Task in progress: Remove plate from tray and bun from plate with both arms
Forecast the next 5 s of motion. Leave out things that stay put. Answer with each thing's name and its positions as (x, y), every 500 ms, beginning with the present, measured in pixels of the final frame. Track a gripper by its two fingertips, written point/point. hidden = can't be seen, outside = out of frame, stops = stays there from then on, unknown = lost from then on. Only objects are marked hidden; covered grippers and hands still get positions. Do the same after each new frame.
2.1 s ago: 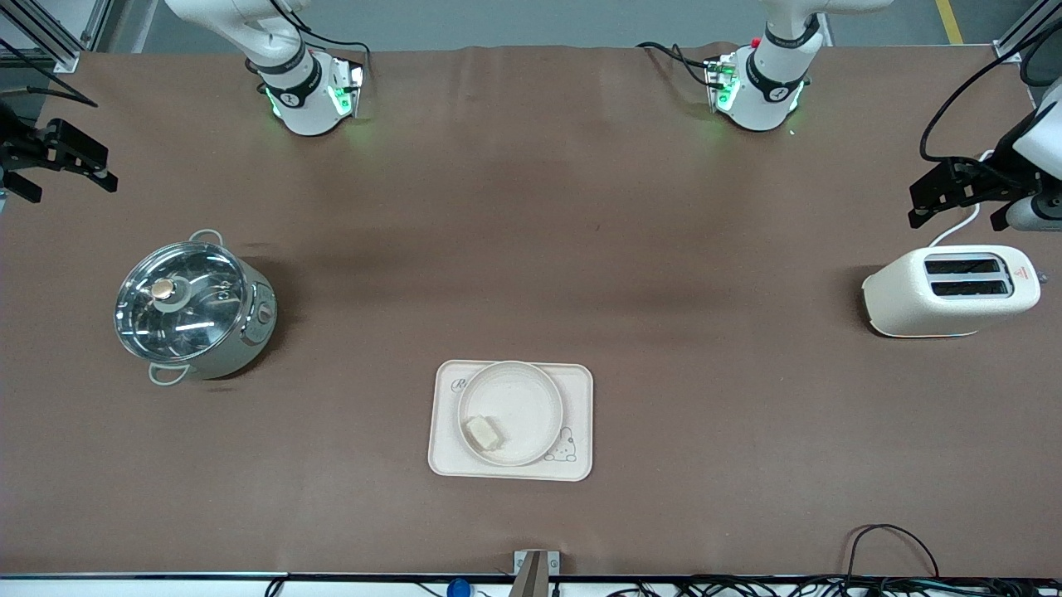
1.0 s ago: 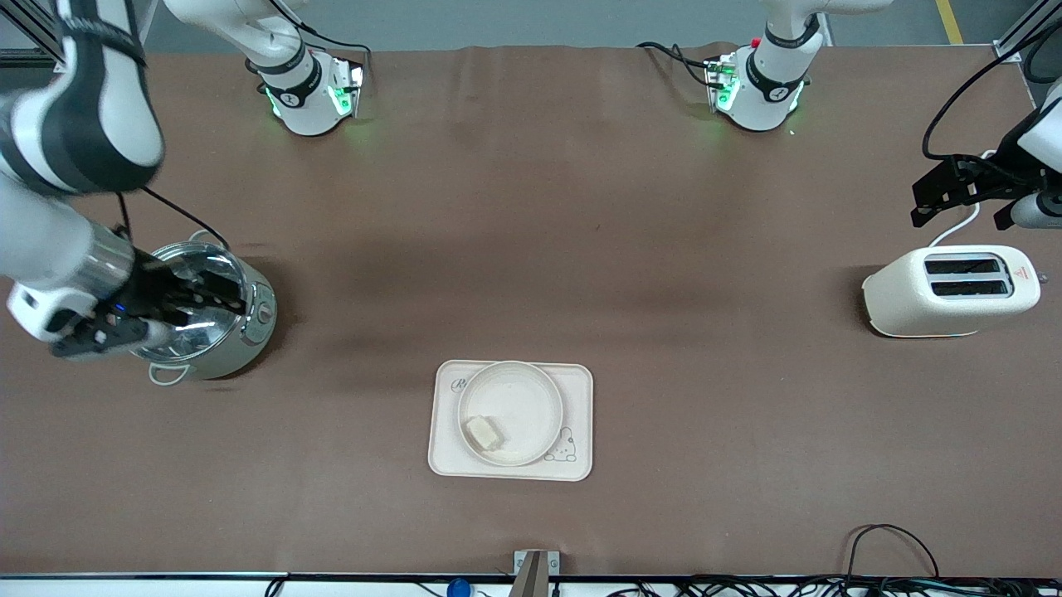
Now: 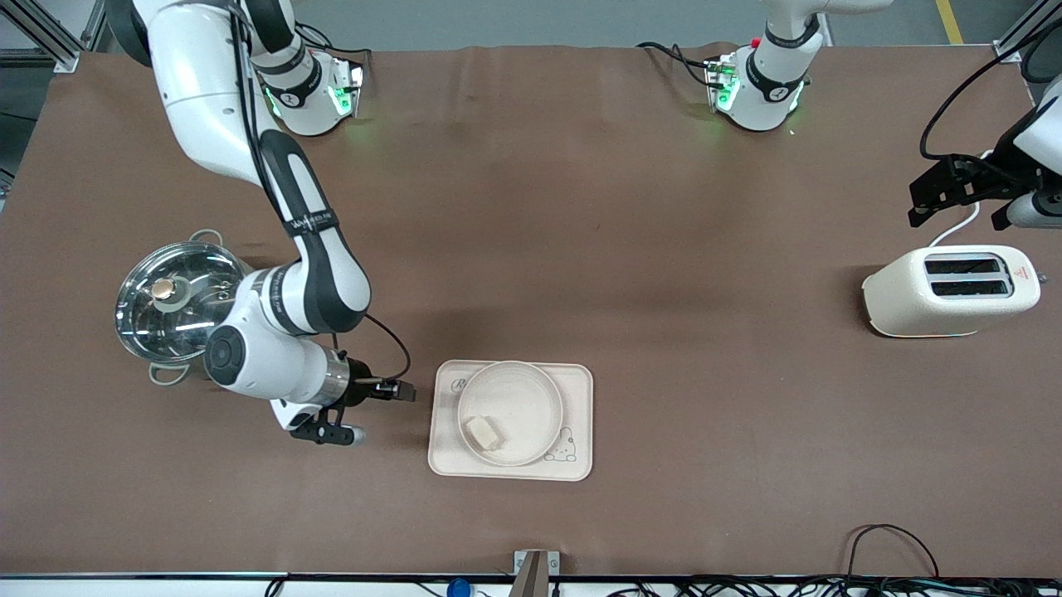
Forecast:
round cream plate: (509, 413) (509, 413) (509, 413) (509, 412) (509, 409) (511, 406) (530, 371) (544, 325) (540, 304) (533, 302) (531, 302)
small white bun: (483, 433) (483, 433) (483, 433) (483, 433) (485, 433) (486, 430) (507, 400) (529, 354) (527, 329) (520, 327) (518, 327)
robot's left gripper: (915, 221)/(993, 224) (915, 221)/(993, 224) (915, 221)/(993, 224) (915, 222)/(992, 224) (915, 222)/(992, 224) (915, 222)/(992, 224) (914, 222)/(991, 224) (914, 222)/(991, 225) (914, 222)/(991, 225) (907, 218)/(983, 221) (856, 222)/(921, 214)
robot's right gripper: (385, 393)/(413, 396) (420, 397)/(444, 400) (452, 397)/(473, 400) (457, 398)/(467, 399) (461, 399)/(463, 399) (456, 405)/(458, 405) (469, 376)/(471, 376) (496, 326)/(498, 326) (492, 303)/(493, 303) (476, 307)/(485, 305) (430, 317)/(470, 310)

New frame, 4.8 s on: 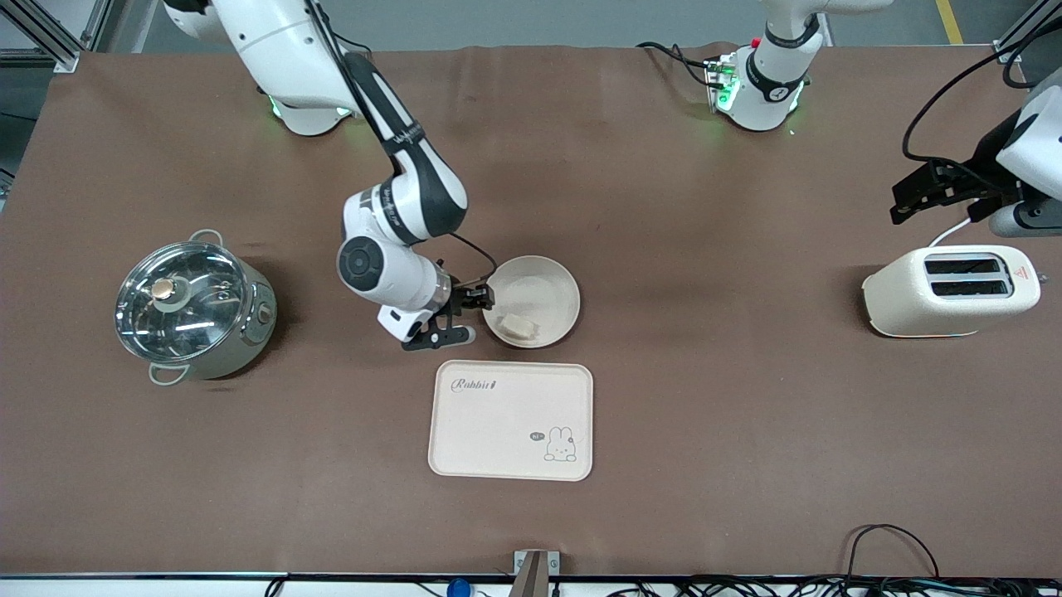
small white bun: (518, 327) (518, 327) (518, 327) (518, 327) (518, 327) (518, 327) (518, 327) (573, 336) hidden (745, 365) (744, 376)
robot's left gripper: (896, 218)/(968, 216) (724, 266)/(776, 244) (568, 344)/(592, 304) (505, 346)/(521, 309) (502, 347)/(517, 311) (503, 342)/(517, 314) (508, 332)/(511, 327) (552, 330)/(556, 327) (719, 355)/(724, 354) (744, 362)/(760, 359) (732, 368)/(769, 362)
robot's right gripper: (460, 310)/(487, 305) (346, 322)/(395, 315) (174, 288)/(237, 286) (48, 234)/(114, 229) (45, 228)/(112, 220) (52, 211)/(120, 200) (52, 210)/(121, 200) (54, 211)/(122, 200) (57, 212)/(126, 201) stops

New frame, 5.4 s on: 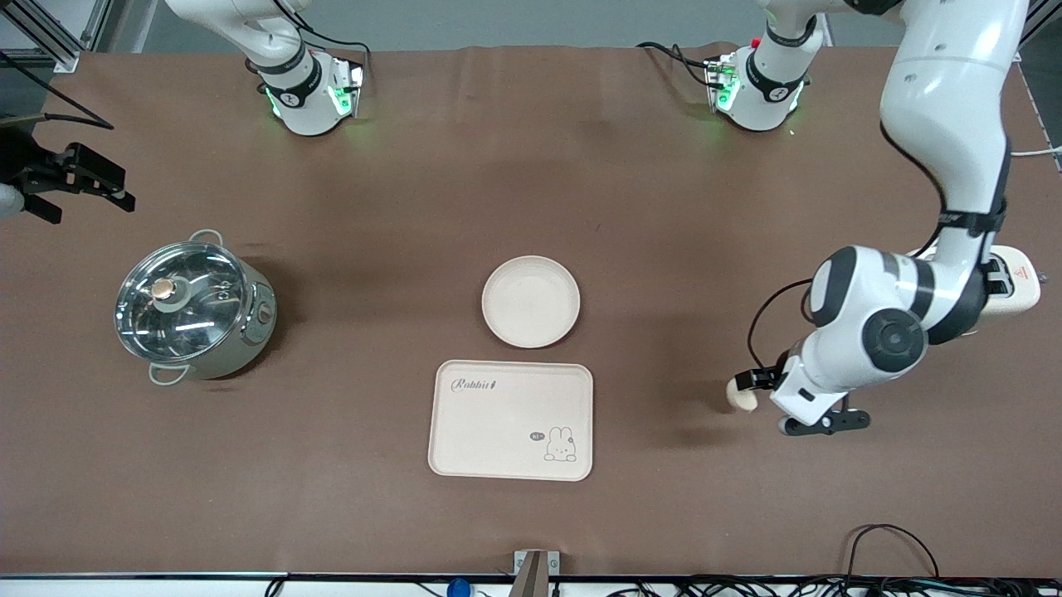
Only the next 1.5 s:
small white bun: (742, 395) (717, 413) stops
robot's left gripper: (745, 385)/(793, 378) (812, 378)/(873, 380) (887, 268)/(961, 270) (907, 222)/(982, 222)

